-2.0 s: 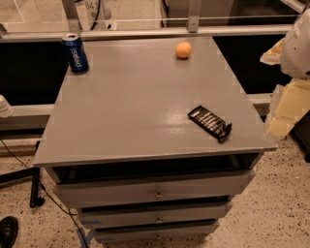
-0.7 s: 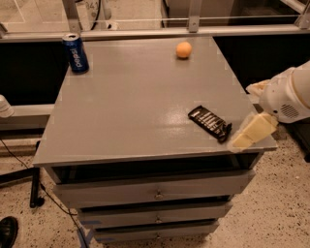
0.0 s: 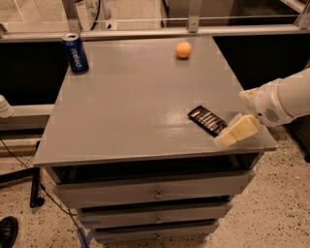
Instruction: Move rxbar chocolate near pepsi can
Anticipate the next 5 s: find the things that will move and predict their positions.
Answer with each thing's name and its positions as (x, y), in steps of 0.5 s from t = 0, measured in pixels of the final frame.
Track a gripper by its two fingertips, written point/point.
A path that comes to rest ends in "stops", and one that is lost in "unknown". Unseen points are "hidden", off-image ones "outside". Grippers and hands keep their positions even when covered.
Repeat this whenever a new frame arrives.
black rxbar chocolate bar: (210, 123) (210, 122) (210, 120) (210, 115) (204, 97) (195, 82) (189, 77) (165, 67) (149, 62) (136, 61) (123, 59)
white robot gripper with yellow fingers: (216, 143)/(240, 94) (210, 137)/(228, 104) (211, 125)/(218, 113) (211, 118)/(216, 110) (206, 96)/(208, 92) (198, 79)/(200, 75) (193, 74)/(195, 70) (169, 62)/(170, 58) (151, 57)/(153, 53) (137, 54)/(138, 50) (121, 53)/(122, 49)

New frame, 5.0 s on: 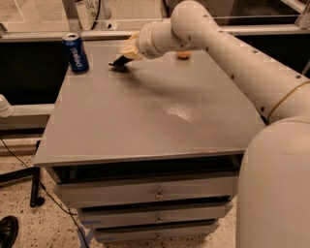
black rxbar chocolate bar: (123, 59) (124, 65) stops
white robot gripper with yellow fingers: (121, 53)/(122, 49) (109, 53)/(110, 49) (102, 51)/(104, 47) (113, 56)/(116, 48) (129, 71)/(138, 50) (135, 82)/(153, 41) (137, 84)/(158, 38) (133, 78)/(156, 41) (128, 75)/(149, 46) (125, 70)/(140, 54) (127, 66)/(134, 58)

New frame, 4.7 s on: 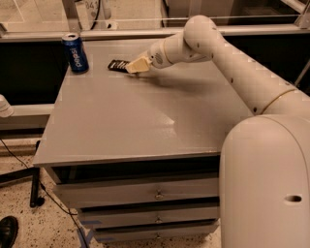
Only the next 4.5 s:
black rxbar chocolate bar: (124, 67) (125, 66) (121, 65) (115, 63) (108, 62) (105, 63) (105, 65) stops
white robot gripper with yellow fingers: (126, 68)/(137, 57) (128, 65)/(133, 59) (125, 62)/(128, 57) (119, 57)/(122, 53) (113, 53)/(116, 49) (109, 53)/(112, 49) (105, 56)/(112, 48) (104, 62)/(120, 45) (112, 68)/(140, 39) (131, 84)/(160, 47)

